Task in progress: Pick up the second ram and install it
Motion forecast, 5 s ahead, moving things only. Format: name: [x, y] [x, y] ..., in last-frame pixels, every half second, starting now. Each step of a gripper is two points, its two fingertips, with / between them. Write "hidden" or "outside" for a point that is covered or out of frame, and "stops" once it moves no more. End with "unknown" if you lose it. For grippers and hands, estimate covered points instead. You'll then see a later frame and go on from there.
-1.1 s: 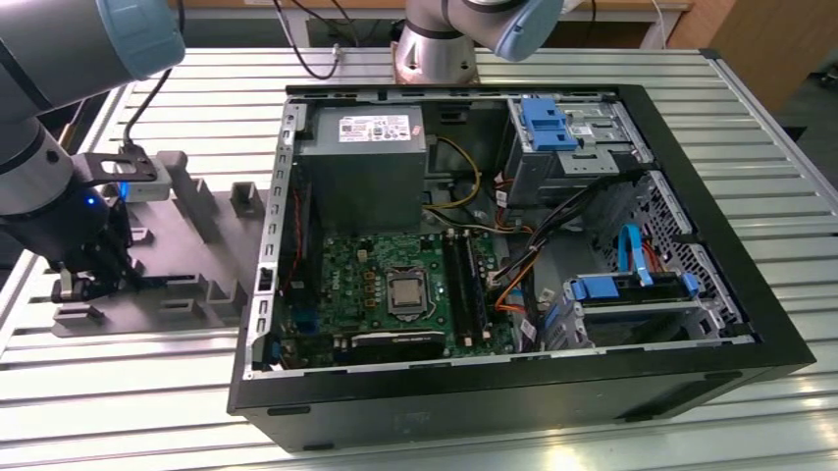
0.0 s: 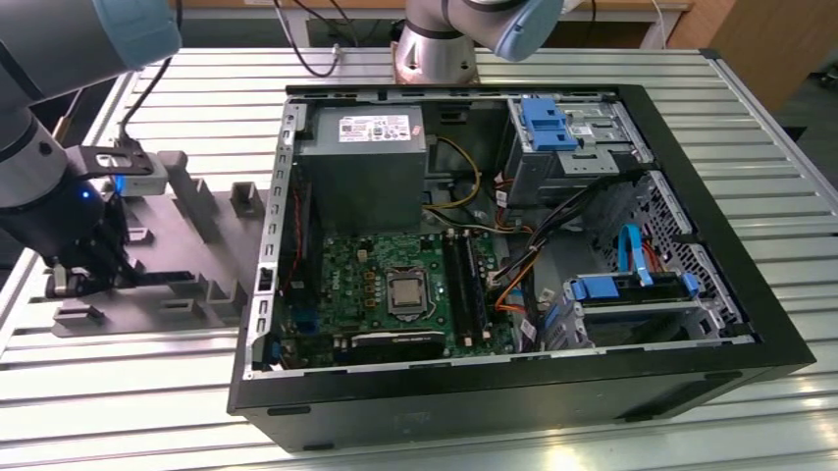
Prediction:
RAM stick: [131, 280] [128, 277] [126, 275] [123, 272] [120, 269] [119, 268] stops
gripper: [134, 297]/[133, 300] [130, 294]/[129, 297] [127, 291]/[126, 294] [123, 288]/[122, 291] [121, 286]/[120, 289] stops

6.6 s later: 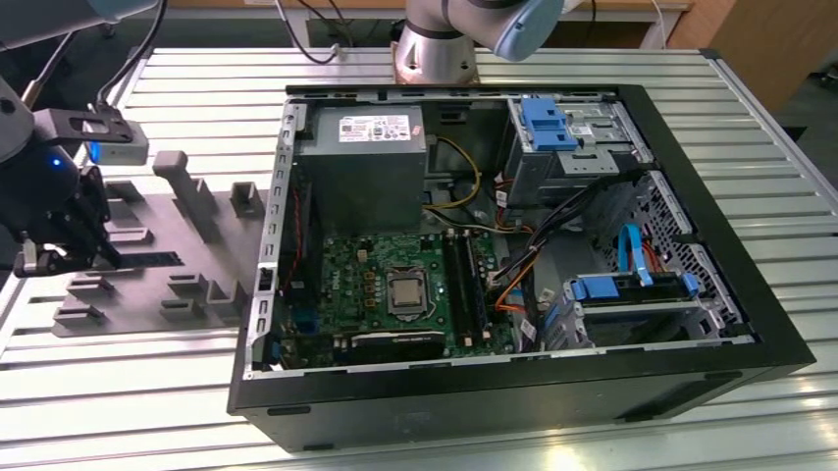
RAM stick: [113, 262] [112, 261] [111, 260] [110, 259] [108, 257] [106, 256] [105, 253] [103, 251] [101, 249] stops
gripper: [114, 280]/[113, 283] [113, 280]/[112, 283] [113, 279]/[112, 282] [112, 278]/[111, 282] [110, 277]/[109, 280] [108, 275]/[107, 278] [106, 274]/[105, 277] [104, 272]/[103, 275] [101, 270]/[100, 273] stops

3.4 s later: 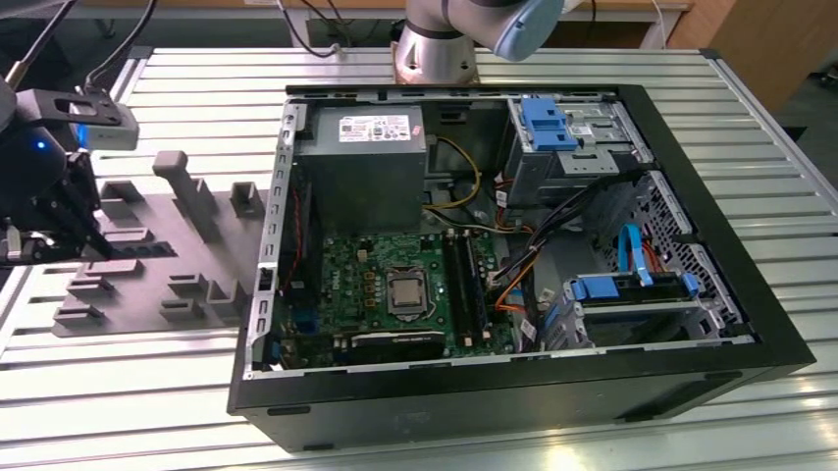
RAM stick: [103, 251] [101, 249] [99, 247] [97, 245] [95, 243] [93, 241] [91, 239] [89, 237] [87, 235] [81, 230] [76, 225]
gripper: [104, 272]/[103, 275] [102, 270]/[101, 273] [100, 268]/[98, 271] [97, 266]/[96, 269] [95, 265]/[94, 268] [94, 263]/[93, 266] [92, 262]/[91, 265] [89, 259]/[88, 263] [86, 257]/[85, 260] [82, 253]/[81, 257] [77, 249]/[76, 252]

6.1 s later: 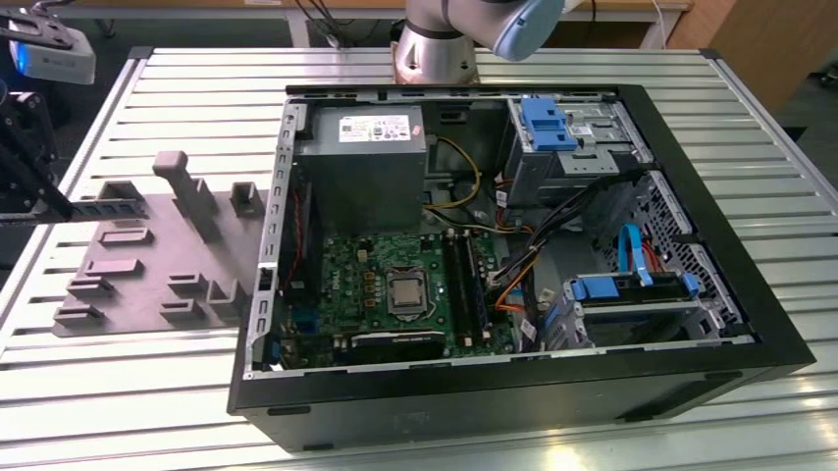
RAM stick: [63, 212] [57, 206] [51, 200] [44, 192] [37, 183] [30, 175] [24, 168] [18, 163] [17, 162] [18, 162] [25, 162]
gripper: [63, 236]/[61, 240] [57, 232]/[56, 235] [51, 226]/[50, 230] [45, 221]/[43, 224] [37, 214]/[35, 218] [27, 205]/[26, 209] [18, 196]/[16, 200] [12, 190]/[10, 193] [12, 190]/[9, 193] [12, 190]/[10, 193] [20, 189]/[18, 193]

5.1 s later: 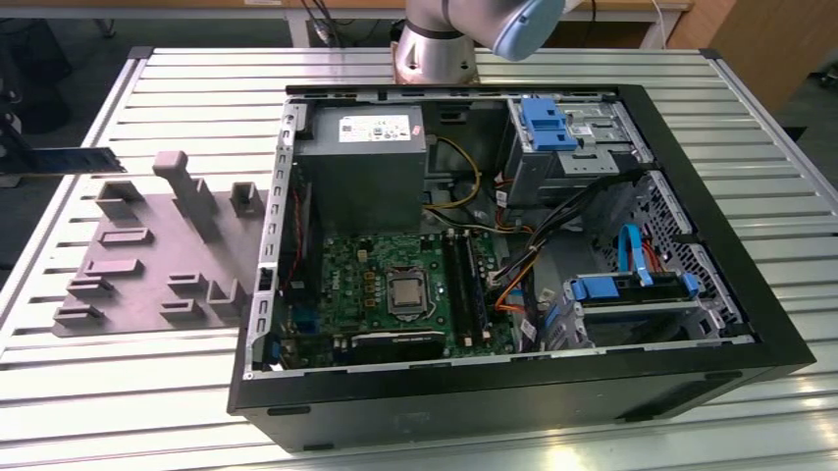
RAM stick: [26, 162] [33, 162] [38, 162] [43, 161] [54, 161] [65, 161] [78, 161] [94, 160] [110, 160] [126, 160] [139, 159]
gripper: [21, 189]/[19, 193] [28, 189]/[26, 192] [32, 188]/[30, 192] [37, 188]/[36, 192] [47, 187]/[45, 191] [58, 187]/[56, 190] [73, 186]/[71, 190] [97, 184]/[95, 188] [109, 184]/[107, 187] [120, 183]/[118, 186] [130, 182]/[129, 186]

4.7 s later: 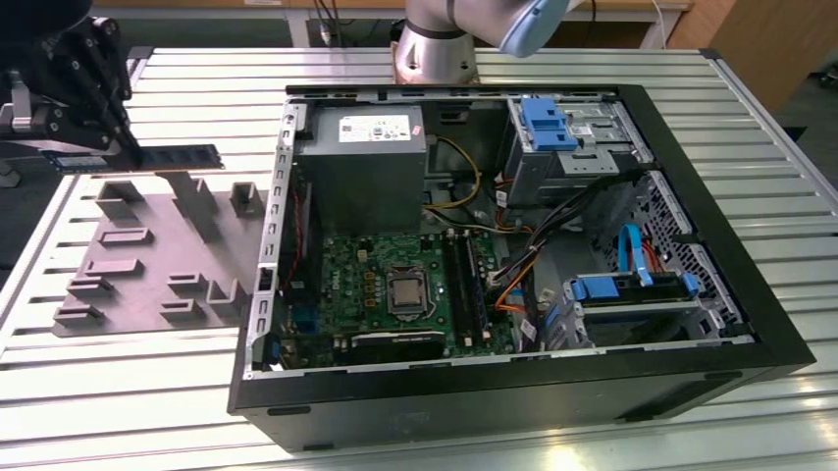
RAM stick: [132, 160] [143, 159] [155, 158] [167, 158] [178, 157] [190, 157] [202, 157] [217, 157] [230, 156] [244, 155] [257, 154]
gripper: [124, 183]/[123, 186] [135, 182]/[133, 186] [146, 181]/[145, 185] [158, 180]/[156, 184] [169, 180]/[168, 183] [180, 179]/[179, 183] [193, 178]/[192, 182] [207, 177]/[206, 181] [221, 176]/[220, 180] [235, 176]/[234, 179] [247, 175]/[247, 178]

